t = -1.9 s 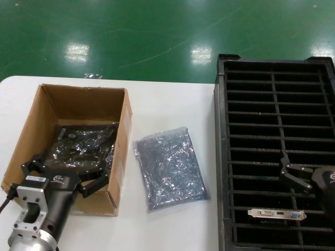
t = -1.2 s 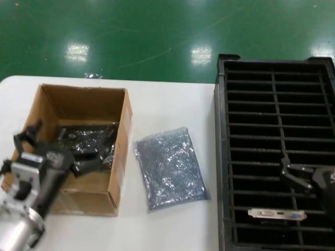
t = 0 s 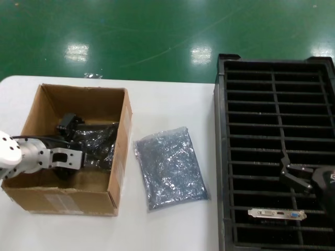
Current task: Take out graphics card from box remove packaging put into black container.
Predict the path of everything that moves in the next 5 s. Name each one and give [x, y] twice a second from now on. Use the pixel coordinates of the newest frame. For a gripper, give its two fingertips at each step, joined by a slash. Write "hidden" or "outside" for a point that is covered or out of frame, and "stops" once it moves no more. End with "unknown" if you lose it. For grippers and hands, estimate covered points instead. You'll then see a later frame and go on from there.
black graphics card: [81, 146] [82, 143] [82, 140] [80, 137] [77, 134] [75, 131] [90, 115] [104, 99] [117, 104] [129, 113] [129, 113]
translucent antistatic bag: [85, 146] [86, 144] [85, 141] [84, 137] [81, 134] [79, 131] [91, 115] [104, 100] [120, 105] [136, 116] [136, 114]
robot's left gripper: [82, 122]/[77, 165] [82, 117]/[74, 153] [78, 123]/[73, 147] [79, 130]/[76, 142] [75, 133]/[74, 137] [68, 116]/[67, 118] [56, 83]/[57, 86] [78, 71]/[79, 74] [121, 93]/[122, 96] stops
robot's right gripper: [280, 153]/outside [280, 153]/outside [280, 153]/outside [280, 153]/outside [280, 153]/outside [280, 153]/outside [280, 153]/outside [280, 153]/outside [280, 153]/outside [249, 148]/[302, 136] [206, 136]/[249, 122]

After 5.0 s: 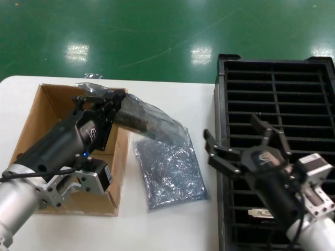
robot's right gripper: [206, 136]/[249, 122] [195, 131]/[226, 119] [183, 149]/[193, 144] [170, 143]/[173, 141] [182, 137]/[185, 135] [169, 140]/[171, 139] [159, 137]/[162, 135] [162, 135]/[164, 133] [161, 139]/[163, 137] [153, 142]/[156, 139] [146, 149]/[154, 140]

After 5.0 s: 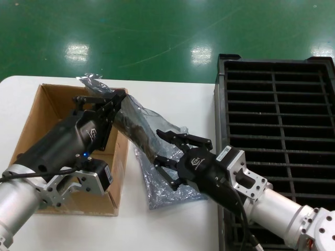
black graphics card: [128, 115] [128, 115] [129, 114] [129, 114] [130, 113] [139, 120] [181, 133] [244, 147] [266, 139] [260, 145] [267, 171]
translucent antistatic bag: [136, 119] [135, 118] [133, 117] [133, 116] [133, 114] [134, 115] [137, 113] [142, 107] stops
robot's right gripper: [146, 149]/[154, 140] [139, 146]/[147, 138] [140, 143]/[145, 139] [139, 140]/[150, 132] [140, 135]/[146, 131] [147, 138]/[152, 134] [185, 166]/[190, 161] [262, 176]/[268, 170] [285, 169]/[291, 164] [278, 169]/[283, 163] [295, 198]/[296, 189]

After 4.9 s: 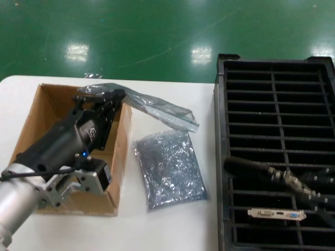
black graphics card: [264, 173] [278, 162] [274, 155] [275, 178] [273, 182] [271, 186] [276, 189] [283, 191] [283, 193] [276, 196] [269, 202]
robot's right gripper: [291, 193]/[294, 185] [308, 178]/[310, 170] [306, 167]/[307, 158] [309, 182]/[307, 174] [319, 195]/[317, 187] [298, 191]/[297, 184] [303, 191]/[302, 184] [308, 190]/[308, 183] [304, 195]/[303, 188] [295, 195]/[294, 187] [297, 199]/[292, 179]

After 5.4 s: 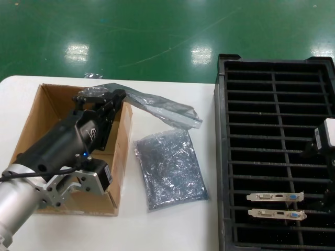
translucent antistatic bag: [144, 104] [159, 123] [173, 143] [171, 156] [173, 162] stops
robot's left gripper: [122, 93]/[123, 96] [145, 111]/[147, 114] [151, 162]/[153, 164] [133, 162]/[137, 162] [114, 113]/[131, 115] [14, 39]/[55, 72] [4, 63]/[51, 105] [26, 79]/[81, 118] [41, 96]/[99, 128] [47, 115]/[106, 138] [46, 138]/[105, 150]
robot's right gripper: [312, 205]/[305, 166] [317, 212]/[307, 157] [320, 215]/[308, 153] [320, 215]/[308, 153] [320, 215]/[308, 153] [320, 215]/[308, 153] [297, 214]/[287, 152] [225, 204]/[226, 142] [183, 177]/[202, 119] [188, 144]/[227, 99] [237, 136]/[289, 114]

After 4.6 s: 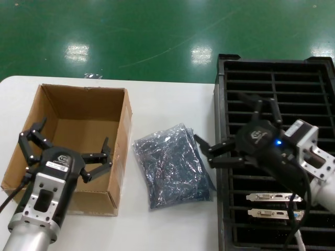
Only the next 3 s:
robot's left gripper: [47, 120]/[106, 140] [46, 142]/[104, 153] [44, 154]/[100, 159] stops
robot's right gripper: [195, 140]/[238, 99] [250, 140]/[304, 122] [282, 155]/outside stops

